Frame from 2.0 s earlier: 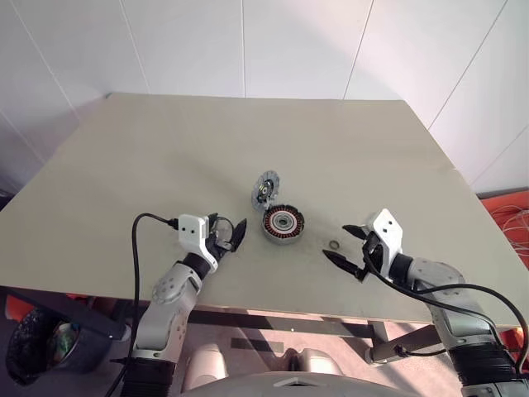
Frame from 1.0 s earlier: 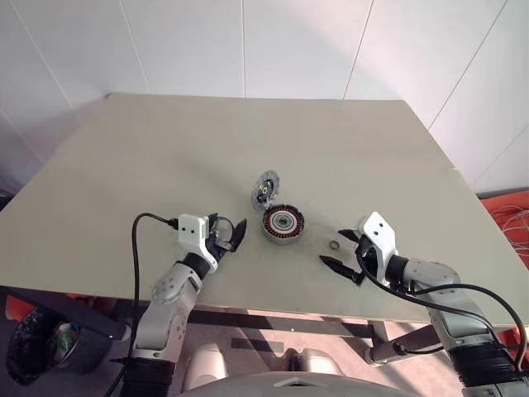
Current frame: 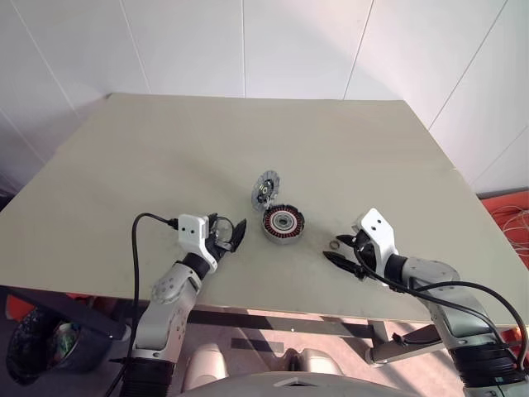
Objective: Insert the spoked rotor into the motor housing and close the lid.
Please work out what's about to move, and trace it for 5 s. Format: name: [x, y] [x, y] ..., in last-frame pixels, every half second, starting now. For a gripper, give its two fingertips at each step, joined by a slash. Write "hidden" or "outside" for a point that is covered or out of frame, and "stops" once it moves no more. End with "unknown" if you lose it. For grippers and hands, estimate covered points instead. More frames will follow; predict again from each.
small metal ring: [334, 245] [335, 244] [336, 243] [321, 232] [292, 212] [279, 211] [283, 220] stops
right gripper: [322, 251]/[336, 237] [326, 249]/[337, 237] [330, 244]/[336, 237] [316, 234]/[322, 227] [287, 214]/[293, 207] [274, 212]/[281, 206] [279, 221]/[286, 214] [278, 221]/[285, 213] [277, 224]/[286, 213] [276, 227]/[287, 213] [274, 227]/[286, 206]

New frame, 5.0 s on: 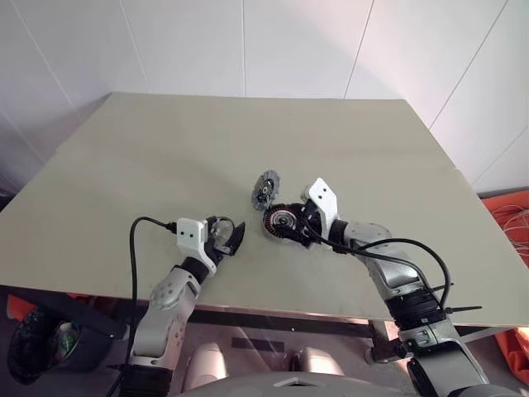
small metal ring: [283, 221] [283, 221] [283, 221] [283, 221] [283, 221] [283, 221] [283, 221] hidden [281, 223] [275, 227] [272, 229]
motor housing with copper coils: [283, 224] [283, 224] [283, 224] [283, 224] [283, 224] [283, 224] [283, 224] [283, 224] [281, 226] [275, 229] [272, 232]
round grey motor lid: [265, 190] [265, 190] [265, 190] [265, 190] [265, 190] [265, 190] [266, 190] [266, 190] [268, 191] [273, 192] [276, 193]
right gripper: [274, 227]/[286, 206] [278, 208]/[283, 204] [279, 209]/[284, 205] [276, 211]/[281, 206] [277, 218]/[282, 213] [278, 216]/[283, 212] [276, 210]/[280, 206] [280, 210]/[284, 206] [291, 207]/[295, 203] [293, 220]/[297, 216] [296, 226]/[299, 222]

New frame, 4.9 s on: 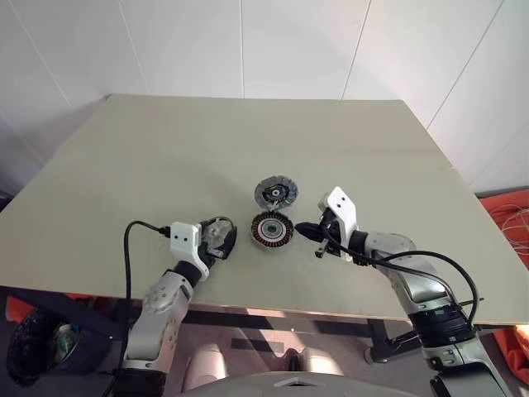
left gripper: [217, 219]/[236, 226] [218, 220]/[235, 224] [218, 221]/[235, 227] [213, 216]/[240, 222] [214, 208]/[241, 211] [220, 219]/[231, 214] [202, 216]/[210, 210] [184, 213]/[189, 206] [178, 218]/[182, 210] [185, 230]/[188, 223] [188, 236]/[193, 230]
right gripper: [294, 227]/[298, 223] [302, 221]/[305, 218] stops

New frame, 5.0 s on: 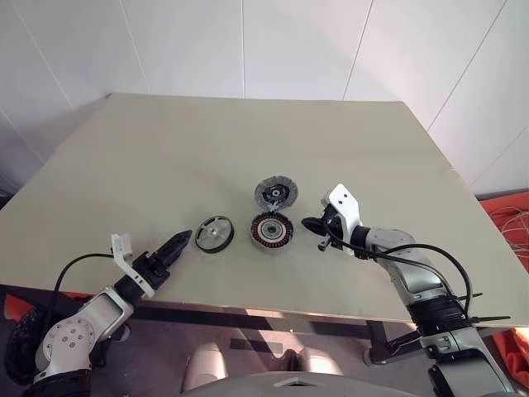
small metal ring: [270, 229] [270, 229] [270, 229] [270, 229] [270, 229] [273, 228] [274, 216] [266, 208] [268, 207] stops
spoked rotor: [213, 234] [213, 234] [213, 234] [213, 234] [213, 234] [217, 233] [221, 219] [218, 212] stops
motor housing with copper coils: [271, 232] [271, 232] [271, 232] [271, 232] [271, 232] [273, 232] [274, 220] [266, 211] [269, 211] stops
round grey motor lid: [275, 193] [275, 193] [275, 193] [275, 193] [275, 193] [278, 193] [279, 183] [270, 174] [273, 173] stops
left gripper: [188, 236]/[193, 230] [178, 228]/[182, 221] [158, 198]/[176, 193] [174, 215]/[186, 208] [190, 232]/[196, 224] [193, 241]/[197, 233] [194, 226]/[199, 219] [161, 222]/[164, 214] [172, 217]/[177, 209] [191, 215]/[195, 207] [202, 214]/[205, 208]

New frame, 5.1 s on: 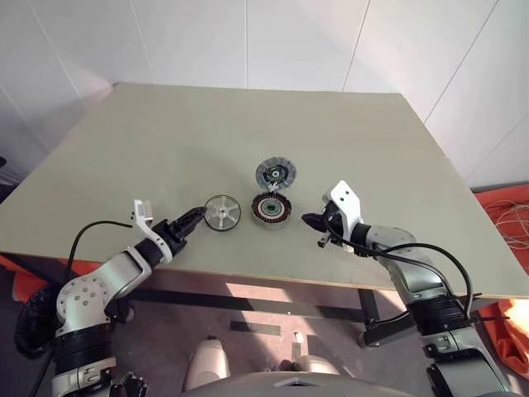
spoked rotor: [222, 213] [222, 213] [223, 213] [225, 212] [224, 209] [225, 208] [225, 206] [217, 200] [226, 185] [256, 192] [273, 202]
left gripper: [203, 214]/[207, 208] [206, 213]/[210, 207] [209, 216]/[212, 210] [214, 215]/[218, 209] [216, 215]/[220, 209] [220, 210]/[223, 203] [217, 210]/[220, 203] [206, 204]/[209, 197] [214, 190]/[215, 183] [242, 195]/[243, 188] [258, 203]/[261, 196]

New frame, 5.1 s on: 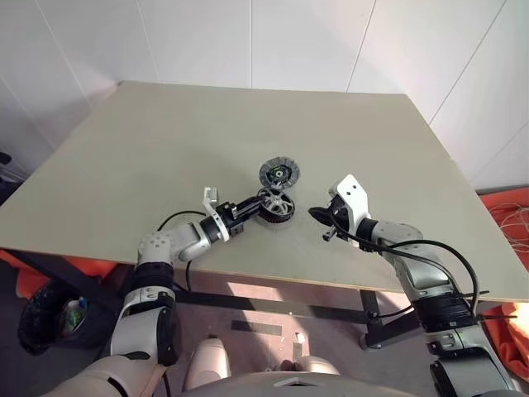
left gripper: [261, 204]/[264, 198] [264, 204]/[268, 196] [266, 202]/[270, 196] [266, 202]/[270, 194] [258, 201]/[261, 193] [229, 196]/[233, 190] [228, 198]/[237, 198] [240, 202]/[248, 203] stops
right gripper: [308, 211]/[312, 208] [308, 212]/[311, 208] [307, 212]/[311, 208] [306, 212]/[310, 208] [306, 211]/[309, 208] [299, 208]/[303, 205] [276, 200]/[280, 196] [274, 204]/[277, 200] [276, 203]/[279, 198] [307, 189]/[310, 184] [300, 195]/[303, 177]

